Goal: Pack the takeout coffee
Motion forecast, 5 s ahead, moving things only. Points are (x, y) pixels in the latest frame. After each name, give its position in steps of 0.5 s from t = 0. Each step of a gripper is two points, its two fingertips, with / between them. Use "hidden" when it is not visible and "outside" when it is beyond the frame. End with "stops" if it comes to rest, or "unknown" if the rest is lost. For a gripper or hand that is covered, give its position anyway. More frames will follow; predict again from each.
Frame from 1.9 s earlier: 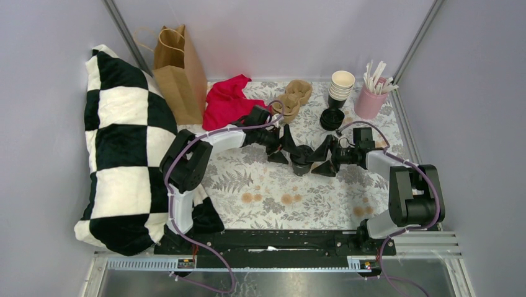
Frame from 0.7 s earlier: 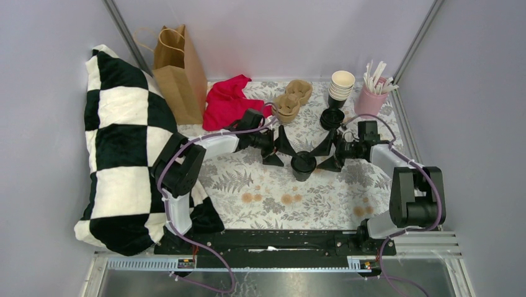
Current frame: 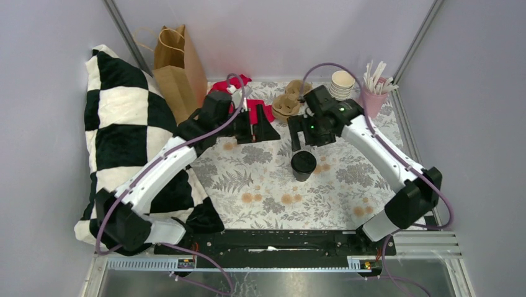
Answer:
black lidded coffee cup: (303, 166) (303, 166) (303, 166) (305, 165) (323, 158) (376, 150) (389, 154) (396, 155) hidden (396, 155) (396, 155)
robot's left gripper: (263, 140)/(280, 136) (256, 146)/(274, 143) (256, 146)/(274, 143) (256, 147)/(274, 144) (256, 147)/(275, 144) (247, 139)/(268, 141) (245, 146)/(266, 154) (245, 144)/(267, 153) stops
robot's right gripper: (294, 149)/(317, 145) (295, 158)/(318, 151) (293, 162)/(315, 154) (295, 165)/(315, 157) (305, 159)/(325, 153) (370, 144)/(392, 151) (378, 146)/(401, 155) (374, 112)/(399, 122) (296, 108)/(308, 121) (290, 107)/(292, 120) (290, 109)/(291, 118)

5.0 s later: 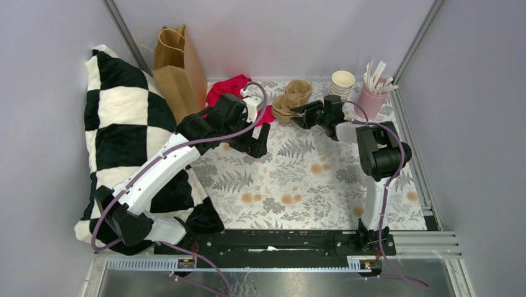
robot's left gripper: (244, 142)/(266, 152) (244, 142)/(266, 152) (244, 143)/(266, 152) (245, 143)/(266, 153) (245, 143)/(266, 153) (244, 143)/(266, 152) (246, 143)/(268, 152) (246, 143)/(268, 152) (246, 142)/(268, 151) (237, 123)/(258, 119) (248, 144)/(258, 129)
robot's right gripper: (290, 109)/(291, 117) (290, 110)/(291, 114) (290, 108)/(290, 116) (290, 107)/(290, 111) (289, 104)/(289, 104) (289, 92)/(289, 92) (286, 108)/(286, 108) (289, 117)/(289, 117) (289, 113)/(289, 113) (290, 115)/(290, 115) (293, 119)/(293, 119)

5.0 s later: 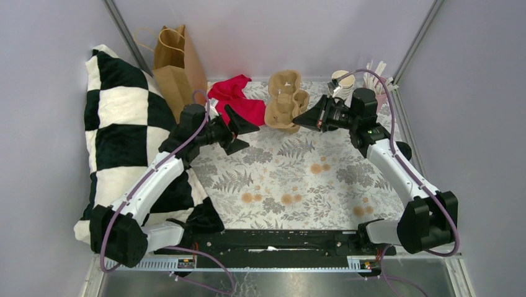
brown pulp cup carrier: (283, 100) (279, 103) (280, 104) (278, 109) (275, 135) (278, 141) (279, 153) (277, 162) (275, 167) stops
robot's left gripper: (250, 143)/(259, 128) (261, 138)/(267, 128) (266, 128)/(269, 125) (264, 132)/(264, 132) (258, 152)/(258, 152) (260, 156)/(260, 156) (254, 167)/(254, 167) (251, 175)/(251, 175) (249, 179)/(249, 179) (248, 180)/(248, 180) (243, 178)/(249, 179)
robot's right gripper: (293, 121)/(293, 121) (290, 125)/(290, 125) (290, 128)/(290, 128) (290, 135)/(297, 140) (282, 142)/(297, 135) (281, 130)/(298, 123) (297, 125)/(304, 127) (293, 134)/(296, 136) (294, 141)/(296, 142) stops

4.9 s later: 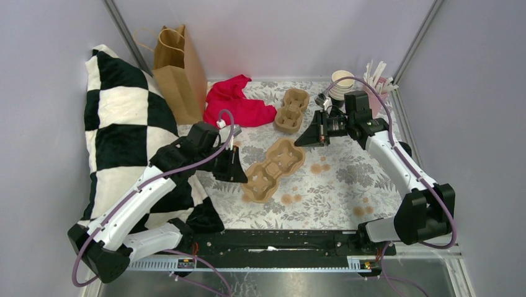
brown pulp cup carrier: (273, 170) (281, 166) (285, 161) (286, 157) (289, 154) (291, 153) (297, 137) (312, 114) (331, 101) (310, 101) (300, 114)
brown paper bag: (180, 77) (180, 77) (180, 77) (180, 77) (181, 77) (173, 63) (196, 88) (237, 133) (262, 161) (264, 170) (265, 171)
robot's left gripper: (246, 179)/(247, 180) (217, 116)/(242, 113) (181, 68)/(202, 58) (157, 54)/(169, 45) (168, 46)/(168, 46) (150, 17)/(150, 17) (181, 24)/(181, 24) (251, 82)/(251, 82) (277, 128)/(277, 128) (266, 141)/(277, 148) (236, 128)/(255, 128)
robot's right gripper: (295, 144)/(295, 144) (301, 143)/(301, 143) (304, 137)/(304, 137) (303, 134)/(303, 134) (306, 129)/(306, 129) (306, 129)/(306, 129) (314, 116)/(314, 116) (331, 100)/(331, 100) (359, 88)/(359, 88) (338, 85)/(338, 85) (326, 95)/(326, 95)

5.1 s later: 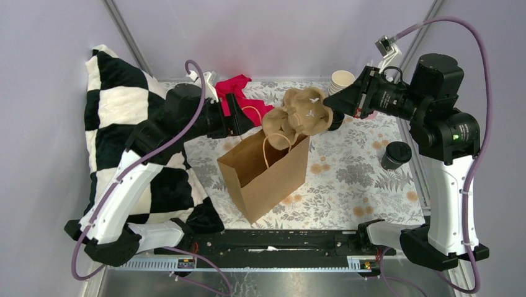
brown pulp cup carrier: (298, 118) (295, 134) (296, 143) (305, 141) (292, 147) (274, 150) (268, 152) (267, 153) (262, 153) (261, 151) (271, 157)
brown paper bag: (265, 171) (266, 171) (273, 164) (279, 155) (278, 156) (277, 152) (274, 149) (269, 152) (264, 152) (264, 152) (277, 158)
robot's left gripper: (233, 126)/(253, 123) (245, 116)/(250, 114) (274, 107)/(274, 107) (282, 110)/(282, 110) (282, 110)/(282, 110) (276, 106)/(276, 106) (273, 107)/(273, 107) (269, 106)/(269, 106) (262, 105)/(262, 105) (275, 100)/(275, 100) (283, 100)/(283, 100)
robot's right gripper: (324, 100)/(324, 100) (323, 115)/(323, 115) (322, 122)/(322, 122) (329, 121)/(329, 121) (310, 131)/(310, 131) (295, 135)/(295, 135) (288, 137)/(288, 137) (284, 139)/(284, 139) (273, 138)/(273, 138) (271, 135)/(271, 135) (280, 143)/(280, 143)

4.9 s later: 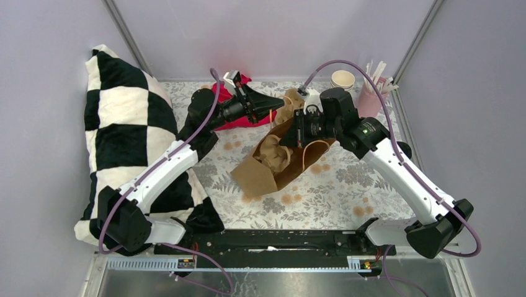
brown pulp cup carrier: (271, 156) (271, 161) (270, 162) (278, 162) (272, 166) (277, 176) (279, 181) (279, 182) (278, 179) hidden hidden
brown paper bag: (278, 158) (274, 160) (273, 162) (275, 162) (272, 154) (279, 172) (285, 183) (287, 184) (286, 181) (283, 177) (278, 171)
robot's left gripper: (283, 100)/(283, 100) (267, 106)/(267, 106) (264, 112)/(264, 112) (262, 112)/(262, 112) (265, 102)/(265, 102) (289, 126)/(289, 126) (294, 153)/(294, 153) (295, 151)/(295, 151) (291, 144)/(291, 144) (285, 130)/(285, 130) (271, 110)/(271, 110)
robot's right gripper: (280, 142)/(280, 142) (276, 148)/(276, 148) (274, 150)/(274, 150) (271, 126)/(291, 121) (290, 117)/(314, 112) (309, 142)/(334, 138) (318, 171)/(340, 167) (330, 156)/(355, 155) (317, 165)/(332, 160) (318, 159)/(322, 157) (320, 149)/(320, 149)

